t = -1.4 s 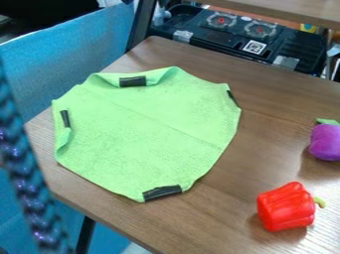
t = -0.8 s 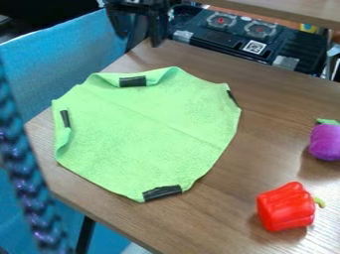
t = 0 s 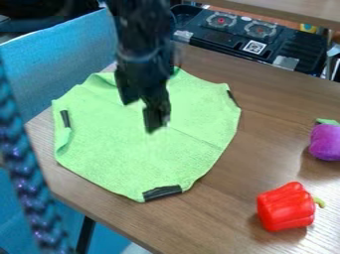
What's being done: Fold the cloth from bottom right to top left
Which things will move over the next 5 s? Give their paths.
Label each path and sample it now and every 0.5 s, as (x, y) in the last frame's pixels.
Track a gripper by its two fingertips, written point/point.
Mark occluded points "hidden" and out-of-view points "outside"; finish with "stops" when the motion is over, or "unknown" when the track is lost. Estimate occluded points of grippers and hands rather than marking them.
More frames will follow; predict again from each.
green cloth: (146, 130) (146, 130) (146, 130) (145, 130) (145, 130) (144, 133) (144, 130) (144, 126) (144, 117) (144, 104) (142, 98)
black robot gripper: (128, 103)/(151, 131) (137, 135)/(158, 169) (144, 162)/(161, 200) (146, 174)/(160, 210) (150, 180)/(157, 194) (147, 184)/(151, 188) (144, 150)/(148, 153) (140, 115)/(145, 118) (133, 88)/(138, 90) (125, 69)/(130, 72) (120, 64)/(125, 66)

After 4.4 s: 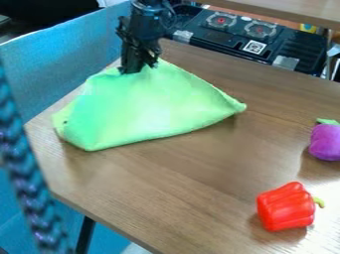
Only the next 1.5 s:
black robot gripper: (126, 71)/(131, 73) (121, 65)/(126, 67) (114, 60)/(128, 72) (102, 42)/(121, 57)

